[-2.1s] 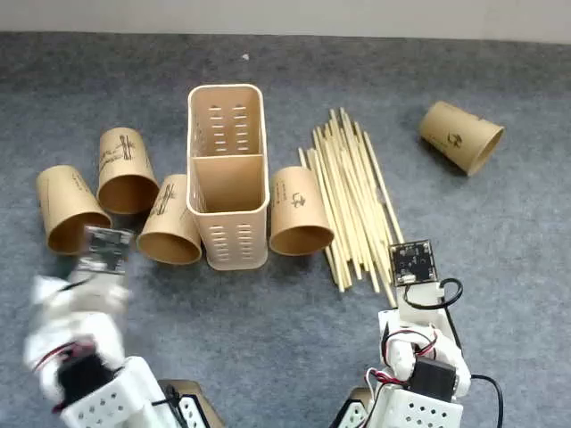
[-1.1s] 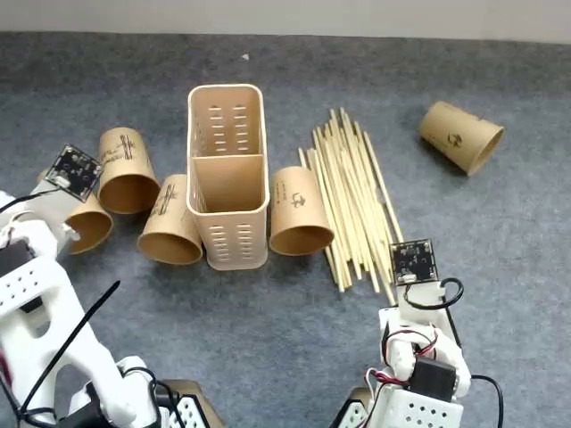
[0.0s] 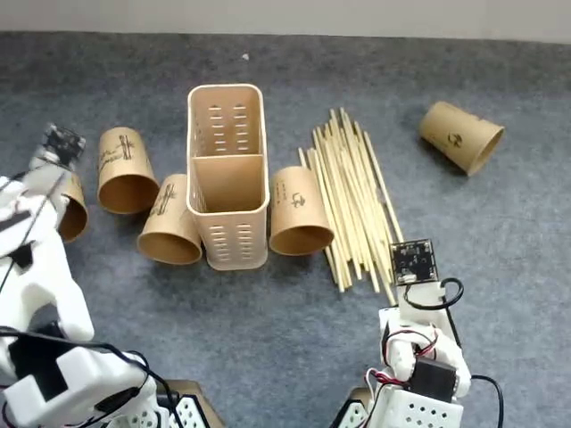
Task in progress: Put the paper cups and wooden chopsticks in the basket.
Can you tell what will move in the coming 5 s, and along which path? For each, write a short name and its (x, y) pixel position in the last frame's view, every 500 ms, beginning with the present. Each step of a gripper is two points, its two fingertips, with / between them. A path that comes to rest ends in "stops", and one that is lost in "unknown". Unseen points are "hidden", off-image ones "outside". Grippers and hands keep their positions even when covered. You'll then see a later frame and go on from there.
brown paper cup: (53, 200) (77, 134) (130, 130) (183, 125) (226, 122) (226, 122) (226, 122) (226, 122) (226, 122) (226, 122) hidden
brown paper cup: (126, 170) (126, 170) (126, 170) (126, 170) (126, 170) (126, 170) (126, 170) (120, 168) (112, 165) (127, 158) (173, 146)
left gripper: (33, 203)/(27, 200) (48, 124)/(41, 121) (97, 111)/(79, 109) (146, 98)/(118, 96) (156, 94)/(121, 92) (45, 130)/(15, 127) (72, 187)/(39, 173) (81, 188)/(56, 177) (85, 175)/(72, 169) (105, 162)/(98, 158) (147, 146)/(141, 143)

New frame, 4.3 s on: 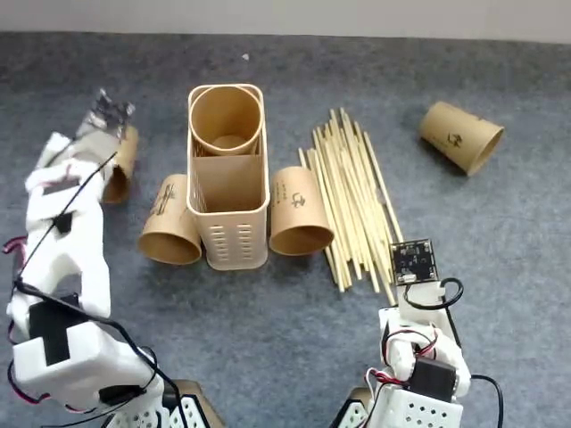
brown paper cup: (108, 163) (154, 151) (201, 139) (247, 127) (231, 116) (225, 111) stops
brown paper cup: (171, 220) (171, 220) (171, 220) (171, 220) (171, 220) (171, 220) (171, 220) (171, 220) (168, 222) (163, 224) (158, 226)
left gripper: (87, 168)/(81, 164) (130, 152)/(124, 149) (173, 137)/(166, 134) (216, 122)/(209, 119) (178, 94)/(137, 88) (160, 113)/(112, 103) (156, 166)/(116, 150) (152, 218)/(121, 196) (140, 241)/(111, 215) (123, 244)/(91, 218) (107, 241)/(71, 218)

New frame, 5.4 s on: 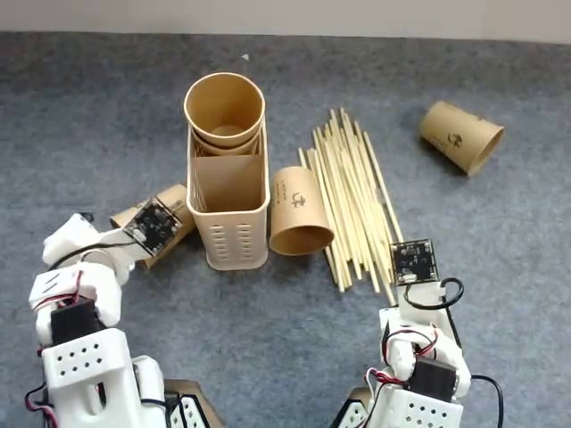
brown paper cup: (156, 225) (159, 214) (124, 172) (121, 144) (207, 99) (260, 81) (237, 107) stops
left gripper: (122, 240)/(91, 215) (137, 232)/(118, 206) (106, 204)/(94, 191) (93, 183)/(84, 176) (171, 135)/(161, 129) (224, 110)/(195, 105) (207, 116)/(139, 115) (178, 77)/(115, 81) (184, 83)/(121, 85) (181, 81)/(122, 85) (199, 92)/(135, 92)

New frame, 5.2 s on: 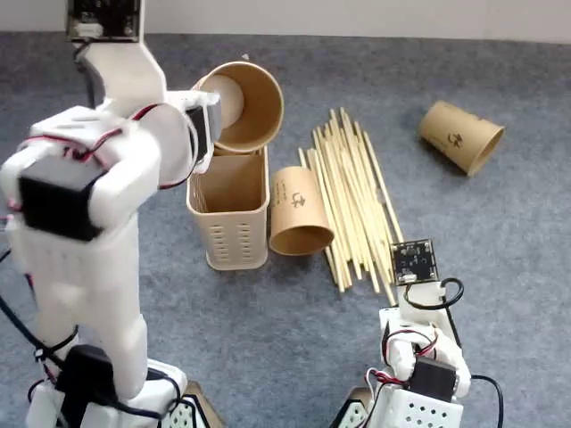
brown paper cup: (226, 122) (226, 122) (226, 122) (236, 121) (227, 122) (235, 120) (226, 122) (244, 120) (226, 122) (221, 123) (220, 121)
brown paper cup: (225, 111) (225, 111) (225, 111) (237, 110) (227, 111) (236, 110) (225, 111) (246, 110) (225, 112) (219, 116) (219, 110)
brown paper cup: (237, 107) (224, 100) (224, 102) (237, 101) (227, 104) (236, 103) (224, 105) (246, 104) (224, 107) (218, 111) (219, 104)
beige plastic basket: (228, 178) (228, 178) (228, 178) (236, 177) (228, 178) (236, 177) (228, 178) (244, 177) (229, 178) (225, 179) (222, 177)
left gripper: (218, 105)/(148, 103) (164, 78)/(110, 82) (166, 79)/(114, 82) (187, 95)/(145, 94) (187, 75)/(136, 75) (196, 119)/(161, 115) (167, 70)/(116, 68) (206, 100)/(168, 96) (193, 82)/(152, 80) (209, 127)/(178, 120) (208, 80)/(169, 78)

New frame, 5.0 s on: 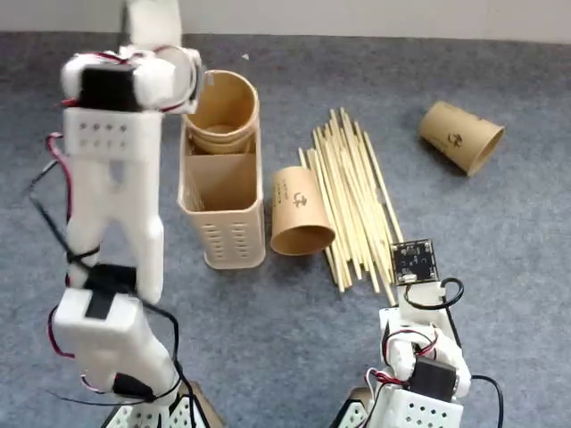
brown paper cup: (461, 137) (461, 137) (461, 137) (462, 133) (468, 123) (466, 122) (458, 128) (459, 127) (459, 116) stops
left gripper: (208, 80)/(169, 78) (105, 70)/(49, 73) (120, 189)/(92, 193) (134, 210)/(109, 212) (137, 214)/(112, 216) (141, 214)/(116, 216) (145, 217)/(120, 219) (146, 216)/(121, 218) (141, 219)/(116, 222) stops
right gripper: (401, 297)/(410, 296) (418, 291)/(428, 291) (443, 237)/(500, 232) (475, 156)/(504, 178) (487, 130)/(508, 158) (489, 130)/(511, 154) (490, 119)/(519, 136) (492, 132)/(517, 152) (470, 138)/(492, 158) (466, 123)/(487, 144) (467, 104)/(489, 127)

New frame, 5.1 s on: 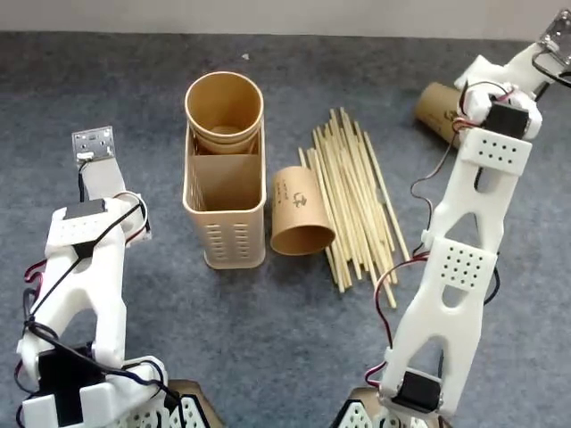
brown paper cup: (455, 118) (437, 127) (421, 135) (421, 135) (443, 121) (463, 66) (318, 97) (260, 91) (260, 72) (268, 54) (268, 52)
left gripper: (139, 222)/(114, 225) (139, 222)/(114, 225) (139, 222)/(114, 225) (139, 222)/(114, 225) (140, 222)/(115, 225) (146, 222)/(121, 225) (151, 224)/(126, 226) stops
right gripper: (467, 101)/(489, 123) (439, 125)/(467, 137) (416, 144)/(448, 149) (412, 145)/(440, 152) (427, 140)/(438, 143) (452, 97)/(460, 96) (347, 125)/(349, 117) (298, 110)/(298, 101) (298, 91)/(298, 82) (307, 74)/(308, 65) (309, 75)/(309, 67)

